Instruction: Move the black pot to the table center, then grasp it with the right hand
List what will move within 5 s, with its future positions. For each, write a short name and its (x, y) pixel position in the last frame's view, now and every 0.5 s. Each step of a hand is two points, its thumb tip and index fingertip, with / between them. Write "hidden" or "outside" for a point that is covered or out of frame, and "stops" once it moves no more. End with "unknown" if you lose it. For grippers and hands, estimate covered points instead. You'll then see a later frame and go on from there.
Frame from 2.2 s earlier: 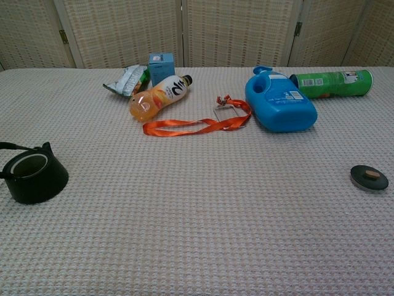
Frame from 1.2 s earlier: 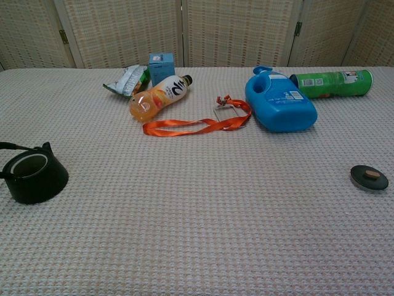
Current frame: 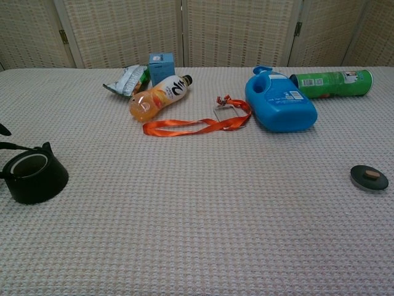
black teapot with handle: (34, 174) (40, 171) (44, 170) (46, 173) (62, 172) (103, 163) (169, 162) (222, 163) (245, 168) (254, 172) (251, 172)
left robot hand: (0, 170)/(10, 134) (3, 165)/(24, 138) (15, 156)/(35, 139) (32, 148)/(44, 139) (46, 140)/(57, 129) (79, 127)/(91, 117) (151, 122)/(166, 111) (222, 125)/(237, 114) (253, 131)/(265, 123) (257, 138)/(274, 117) (246, 144)/(273, 100)

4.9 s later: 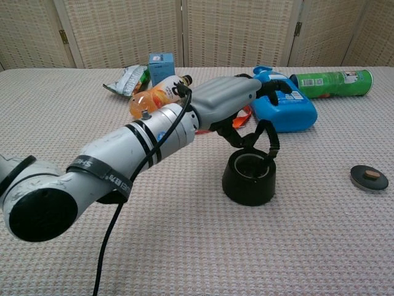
black lid with wooden knob: (369, 178) (369, 178) (369, 178) (369, 178) (369, 178) (369, 178) (370, 179) (372, 180) (371, 174) (334, 132) (283, 142)
left robot hand: (250, 144)/(275, 104) (213, 136)/(247, 74) (128, 108)/(153, 44) (18, 110)/(39, 43) outside outside outside outside outside outside outside
right robot hand: outside outside outside outside outside (389, 192)/(358, 158) (386, 198)/(357, 164) (380, 196)/(358, 168) (377, 190)/(358, 163) (343, 148)/(319, 121) (292, 156)/(267, 132)

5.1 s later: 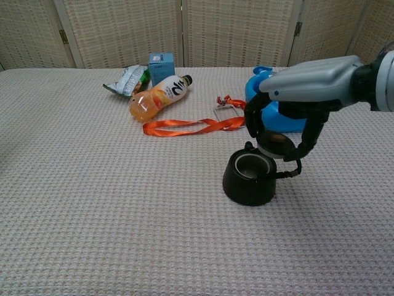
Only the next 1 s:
black lid with wooden knob: (276, 144) (259, 155) (254, 162)
right robot hand: (284, 158)/(260, 134) (269, 170)/(246, 146) (268, 171)/(237, 143)

